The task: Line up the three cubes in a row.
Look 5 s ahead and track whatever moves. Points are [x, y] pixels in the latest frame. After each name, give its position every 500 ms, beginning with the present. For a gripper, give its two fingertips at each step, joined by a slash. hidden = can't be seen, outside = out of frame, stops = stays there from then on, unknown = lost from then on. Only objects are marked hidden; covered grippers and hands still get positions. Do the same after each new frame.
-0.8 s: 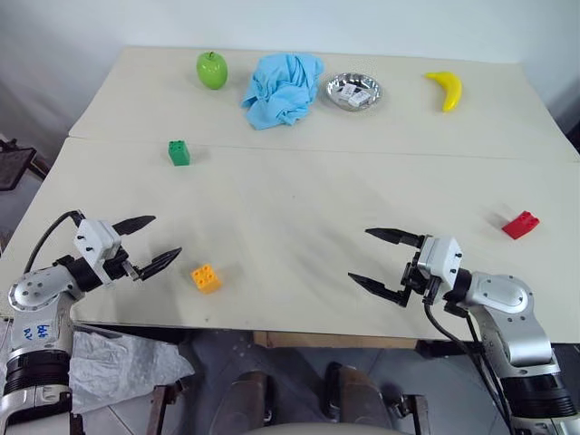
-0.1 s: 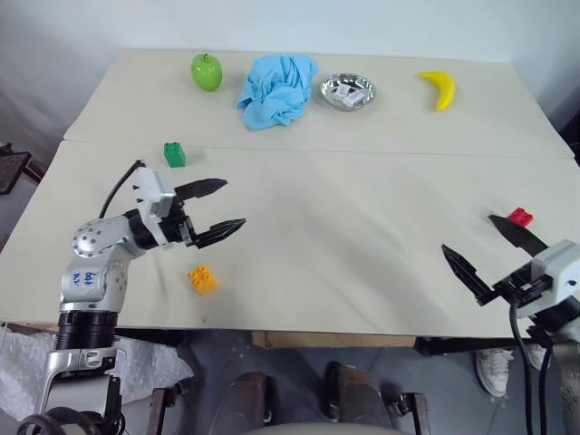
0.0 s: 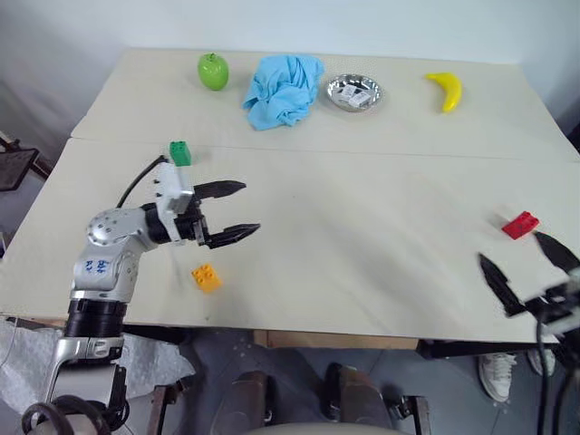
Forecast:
red toy block: [520, 225] [504, 216] [504, 216] [499, 217] [411, 208] [351, 223] [354, 225] stops
green toy block: [179, 153] [164, 159] [164, 159] [164, 159] [154, 161] [163, 158] [167, 157] stops
orange toy block: [206, 278] [196, 284] [196, 284] [196, 284] [188, 288] [196, 285] stops
left gripper: [246, 185]/[261, 226] [264, 195]/[274, 235] [258, 198]/[270, 238] [255, 198]/[267, 238] [235, 209]/[249, 245] [228, 209]/[244, 245] [173, 214]/[199, 237] [118, 218]/[154, 230] [122, 176]/[152, 176] [150, 155]/[177, 152] [157, 156]/[180, 154]
right gripper: [534, 232]/[478, 253] [578, 227]/[528, 243] [532, 214]/[498, 232] [497, 210]/[482, 222] [412, 196]/[400, 217] [349, 210]/[344, 233] [350, 212]/[343, 245] [351, 214]/[341, 257] [350, 211]/[337, 259] [341, 201]/[323, 248] [336, 200]/[316, 245]

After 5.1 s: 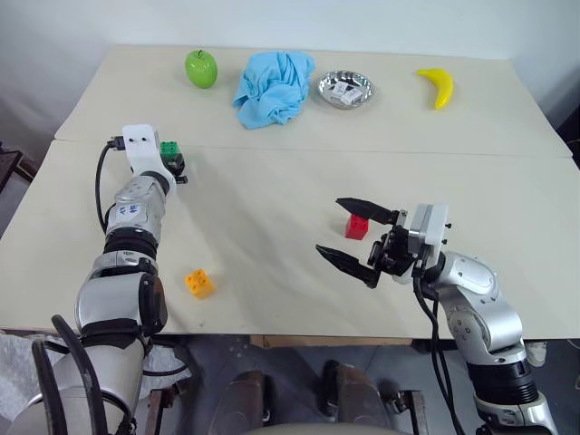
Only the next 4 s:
green toy block: [169, 154] [213, 160] [301, 218] [309, 221] [303, 221] [308, 222] [303, 221] stops
orange toy block: [199, 284] [198, 284] [199, 282] [204, 281] [196, 285] [200, 282] [196, 285] [197, 260] [245, 221]
left gripper: [158, 156]/[180, 155] [202, 157]/[218, 165] [296, 204]/[298, 225] [306, 200]/[310, 227] [225, 187]/[235, 223] [121, 250]/[148, 279] [174, 263]/[196, 296] [196, 246]/[212, 270] [247, 209]/[256, 229]
right gripper: [335, 200]/[315, 245] [363, 213]/[341, 258] [417, 234]/[392, 278] [415, 241]/[389, 283] [372, 233]/[354, 279] [315, 236]/[310, 293] [329, 244]/[328, 298] [356, 246]/[347, 295] [375, 238]/[359, 283]

